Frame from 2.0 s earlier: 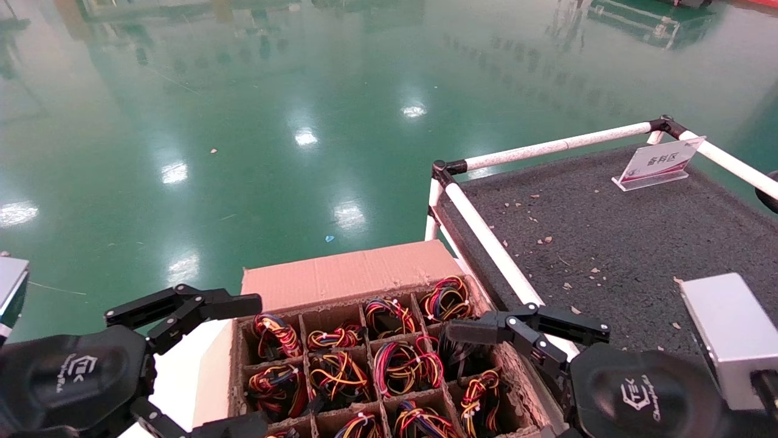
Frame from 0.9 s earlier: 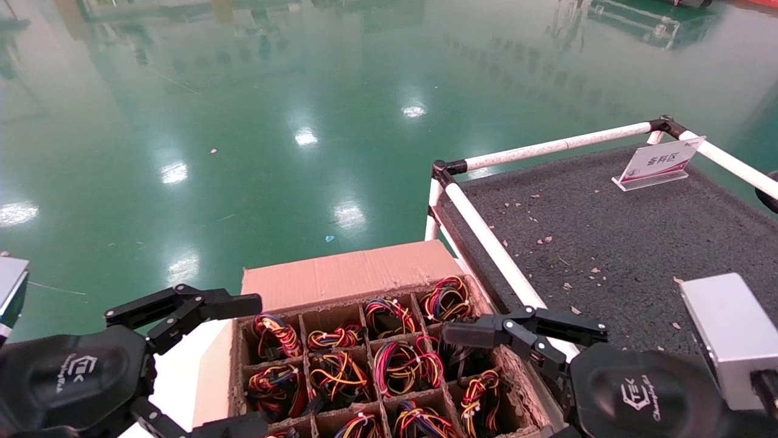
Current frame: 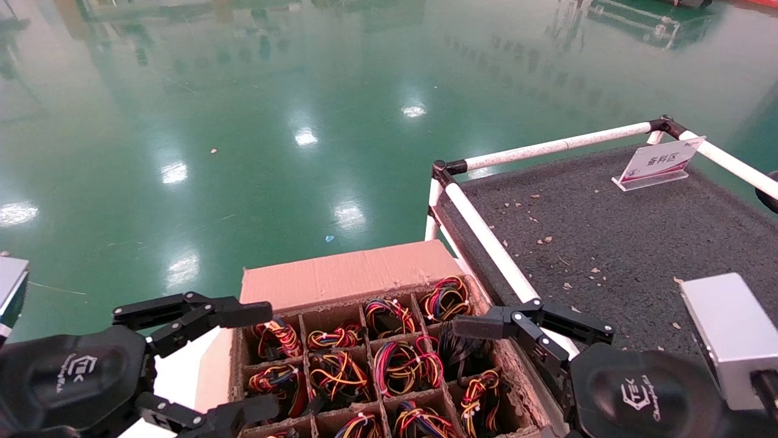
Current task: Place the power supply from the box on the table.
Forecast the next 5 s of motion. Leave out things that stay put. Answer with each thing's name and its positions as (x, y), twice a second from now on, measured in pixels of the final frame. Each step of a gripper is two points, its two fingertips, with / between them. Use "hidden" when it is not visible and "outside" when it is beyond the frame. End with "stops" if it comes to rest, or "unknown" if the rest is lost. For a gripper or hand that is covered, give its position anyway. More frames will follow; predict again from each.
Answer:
robot's left gripper: (204, 406)/(208, 319) (218, 381)/(219, 334) (223, 362)/(223, 349) (223, 358)/(223, 352) (221, 370)/(222, 342) (212, 394)/(214, 325) (200, 413)/(205, 315) stops
robot's right gripper: outside/(455, 358) outside/(455, 358) outside/(455, 358) outside/(451, 363) (432, 427)/(449, 354) (442, 373)/(462, 320) (454, 375)/(470, 326) (450, 376)/(467, 330) (453, 373)/(468, 333) (452, 368)/(461, 343) (451, 350)/(454, 341)

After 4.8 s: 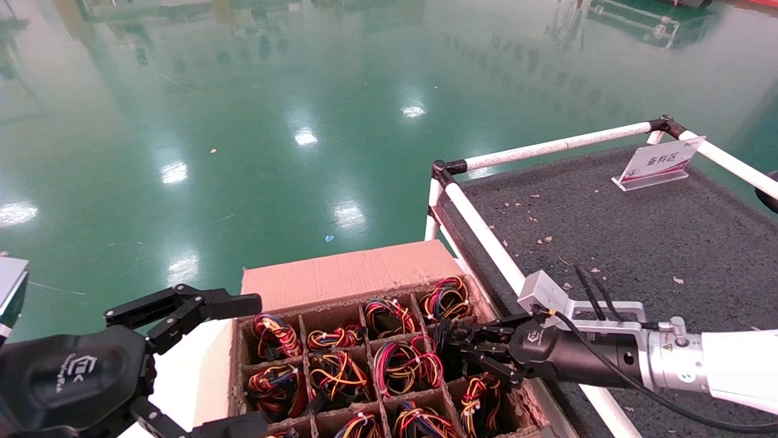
silver power supply with black cables: (461, 359) (453, 348) (453, 259) (466, 169) (503, 150) (523, 153) (505, 177) (498, 180) (502, 173) (518, 176) (511, 180)
robot's right gripper: (451, 359)/(456, 345) (452, 322)/(455, 316) (466, 202)/(469, 200) (507, 59)/(510, 61) (535, 32)/(539, 35) (541, 70)/(545, 73) (495, 111)/(499, 113) (476, 110)/(480, 112) (515, 97)/(520, 99) (529, 100)/(534, 102) (502, 118)/(507, 119)

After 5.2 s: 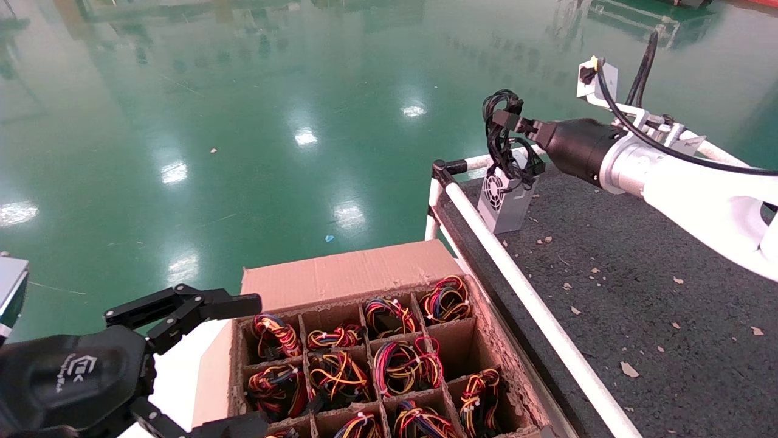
robot's right gripper: (496, 120)/(501, 122) (496, 119)/(502, 121) (492, 124)/(508, 128) (498, 138)/(528, 141) (509, 105)/(545, 107) (498, 104)/(533, 103) (483, 143)/(514, 131) (467, 214)/(493, 181) (453, 352)/(468, 277) outside/(454, 374) outside/(455, 362)

